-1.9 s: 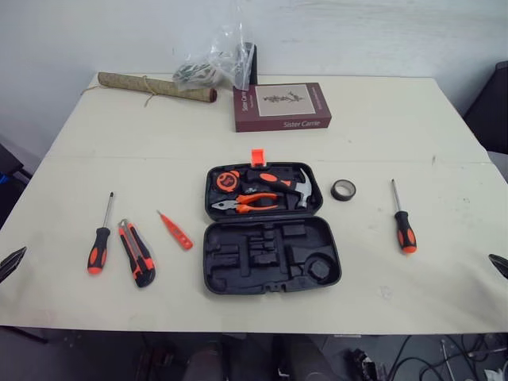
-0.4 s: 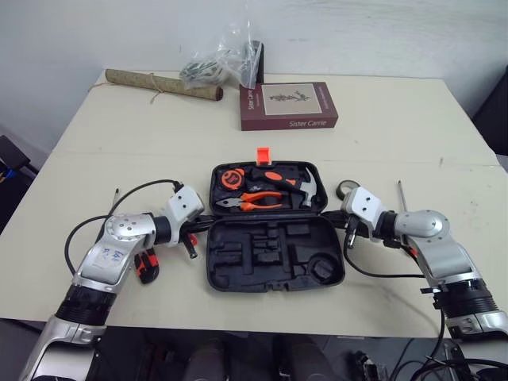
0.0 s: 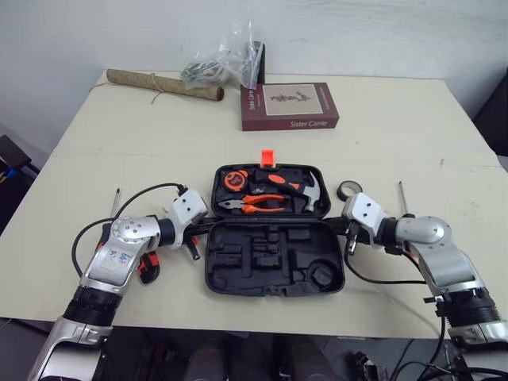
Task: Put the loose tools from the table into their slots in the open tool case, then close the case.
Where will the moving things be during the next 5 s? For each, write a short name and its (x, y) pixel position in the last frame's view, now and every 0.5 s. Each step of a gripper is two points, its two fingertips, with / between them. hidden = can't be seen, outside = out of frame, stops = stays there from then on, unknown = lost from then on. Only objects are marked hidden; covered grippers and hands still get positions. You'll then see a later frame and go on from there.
black and orange screwdriver: (106, 233) (108, 232) (106, 233) (106, 233) (106, 233) (126, 233) (173, 233) (221, 233) (256, 233) (262, 232) (266, 230)
black and orange screwdriver: (409, 222) (411, 223) (407, 222) (408, 222) (408, 222) (409, 223) (412, 224) (415, 225) (417, 225) stops
left gripper: (223, 220)/(221, 225) (184, 218)/(183, 222) (0, 246)/(2, 264) (35, 245)/(51, 258) (71, 245)/(100, 252) (111, 242)/(143, 247) (157, 237)/(176, 245) (203, 231)/(209, 242) (238, 228)/(235, 241) (254, 225)/(252, 236) (268, 225)/(265, 231)
right gripper: (321, 219)/(322, 223) (357, 226)/(358, 230) (479, 250)/(452, 275) (422, 230)/(402, 264) (365, 210)/(351, 253) (333, 199)/(324, 248) (340, 201)/(331, 249) (347, 204)/(338, 251) (355, 207)/(345, 253) (358, 210)/(346, 256) (359, 212)/(346, 257)

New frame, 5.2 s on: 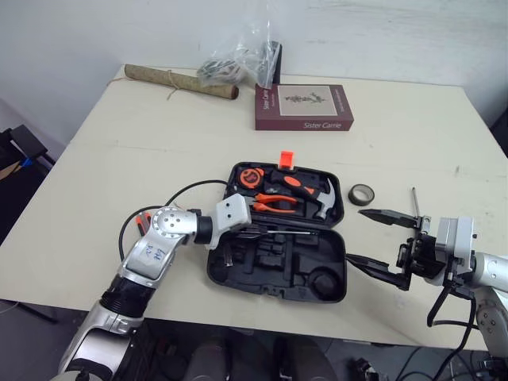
black and orange screwdriver: (268, 230) (270, 229) (271, 232) (261, 232) (262, 232) (261, 232) (262, 231) (258, 231) stops
black and orange screwdriver: (421, 228) (424, 230) (423, 233) (415, 229) (418, 230) (417, 228) (422, 223) (334, 208) (302, 220) (290, 239) (287, 246)
left gripper: (268, 229)/(266, 233) (271, 225)/(269, 230) (274, 229)/(271, 233) (156, 197)/(171, 213) (33, 223)/(74, 237) (187, 197)/(205, 235) (232, 204)/(239, 253) (224, 216)/(229, 267) (212, 222)/(219, 272) (200, 227)/(210, 275) (198, 226)/(210, 274)
right gripper: (358, 211)/(344, 256) (359, 212)/(344, 256) (360, 207)/(343, 250) (454, 245)/(419, 271) (506, 266)/(485, 291) (450, 245)/(415, 252) (436, 240)/(415, 242) (352, 217)/(344, 230) (324, 221)/(319, 237) (314, 234)/(310, 248) (310, 240)/(307, 254)

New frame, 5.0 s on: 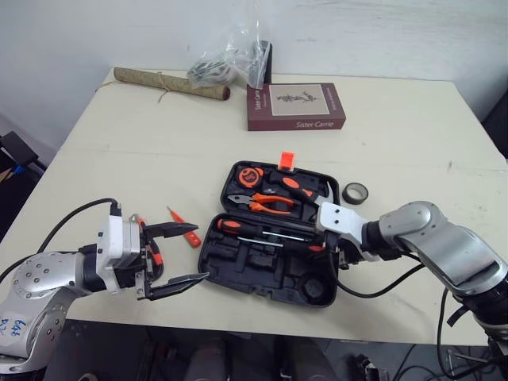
left gripper: (198, 226)/(210, 274) (198, 225)/(209, 271) (199, 223)/(209, 270) (205, 221)/(214, 268) (204, 222)/(214, 268) (204, 221)/(214, 268) (203, 225)/(213, 271) (203, 228)/(212, 274) (201, 229)/(211, 274) (197, 225)/(208, 269) (67, 221)/(98, 250)
right gripper: (310, 240)/(307, 254) (315, 237)/(314, 262) (283, 244)/(284, 249) (276, 240)/(277, 246) (273, 238)/(274, 244) (271, 241)/(272, 246) (274, 244)/(274, 249) (276, 247)/(277, 252) (280, 246)/(281, 252) (287, 239)/(288, 245) (388, 223)/(374, 261)

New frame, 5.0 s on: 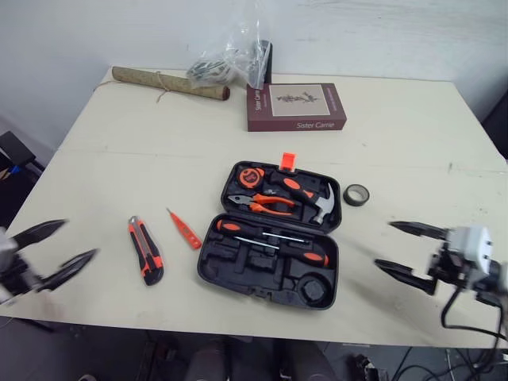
black plastic tool case: (273, 235) (273, 235) (274, 234) (277, 234) (282, 234) stops
black and orange screwdriver: (258, 233) (258, 232) (259, 231) (263, 231) (268, 230) stops
black and orange screwdriver: (284, 249) (284, 249) (286, 248) (289, 248) (293, 248) stops
orange voltage tester pen: (185, 229) (186, 229) (187, 228) (190, 226) (194, 225) (194, 224) (196, 222) (196, 218) (195, 211) (240, 243) (251, 245)
black and orange utility knife: (146, 252) (147, 251) (148, 249) (152, 248) (155, 246) (150, 244) (149, 242) stops
left gripper: (67, 221)/(98, 250) (28, 241)/(50, 266) (99, 214)/(138, 224) (152, 223)/(188, 229) (179, 226)/(209, 235) (179, 232)/(204, 240) (184, 235)/(204, 239) (187, 228)/(202, 232) (183, 218)/(195, 224) (224, 233)/(220, 250) (237, 237)/(234, 249)
right gripper: (388, 223)/(374, 261) (444, 229)/(419, 260) (388, 192)/(369, 228) (371, 187)/(354, 226) (363, 185)/(347, 225) (359, 186)/(344, 226) (357, 185)/(342, 226) (349, 186)/(335, 230) (339, 189)/(325, 238) (333, 215)/(328, 266) (334, 228)/(331, 276)

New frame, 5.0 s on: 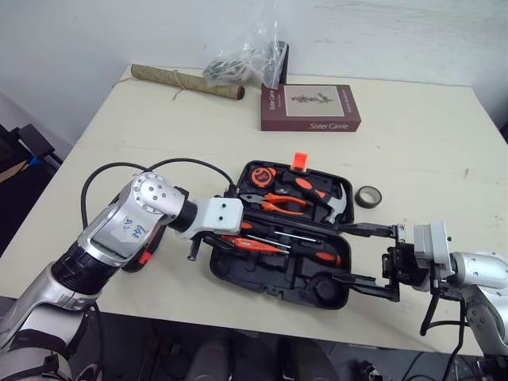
black plastic tool case: (284, 235) (284, 235) (282, 235) (281, 235) (283, 235) (284, 235) (282, 235) (278, 234) (276, 235) stops
black and orange screwdriver: (270, 231) (270, 231) (268, 231) (267, 231) (268, 231) (270, 231) (268, 231) (264, 231) (262, 232) stops
black and orange screwdriver: (295, 248) (295, 248) (293, 248) (293, 248) (294, 248) (295, 248) (293, 248) (289, 248) (287, 248) stops
black and orange utility knife: (146, 240) (146, 240) (145, 240) (144, 240) (145, 240) (147, 240) (146, 241) (143, 242) (141, 244) stops
left gripper: (237, 237)/(234, 249) (241, 239)/(238, 251) (241, 240)/(238, 252) (241, 234)/(237, 245) (245, 234)/(242, 241) (251, 240)/(249, 245) (215, 229)/(218, 240) (152, 208)/(163, 229) (28, 238)/(46, 259) (72, 237)/(99, 257) (120, 242)/(151, 254)
right gripper: (334, 228)/(331, 276) (338, 235)/(334, 284) (340, 234)/(335, 282) (342, 231)/(336, 277) (343, 234)/(337, 280) (341, 232)/(334, 278) (374, 230)/(361, 272) (432, 232)/(409, 268) (486, 243)/(452, 271) (421, 199)/(394, 235) (350, 217)/(338, 266)

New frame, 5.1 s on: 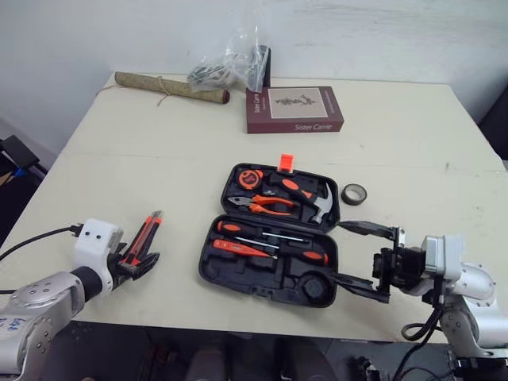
black and orange utility knife: (137, 245) (149, 222) (169, 216) (202, 237) (234, 258) (255, 272) stops
left gripper: (127, 244)/(159, 254) (139, 221)/(163, 234) (159, 215)/(176, 230) (191, 232)/(200, 248) (223, 250)/(224, 266) (253, 256)/(247, 277) (281, 245)/(268, 276) (283, 272)/(279, 277) (270, 271)/(267, 277) (244, 236)/(247, 253) (217, 201)/(228, 229)
right gripper: (337, 224)/(329, 275) (344, 218)/(333, 268) (350, 216)/(338, 265) (357, 220)/(344, 267) (363, 224)/(349, 270) (367, 227)/(352, 271) (367, 228)/(352, 271) (370, 234)/(356, 275) (371, 239)/(357, 280) (375, 216)/(362, 254) (379, 193)/(367, 228)

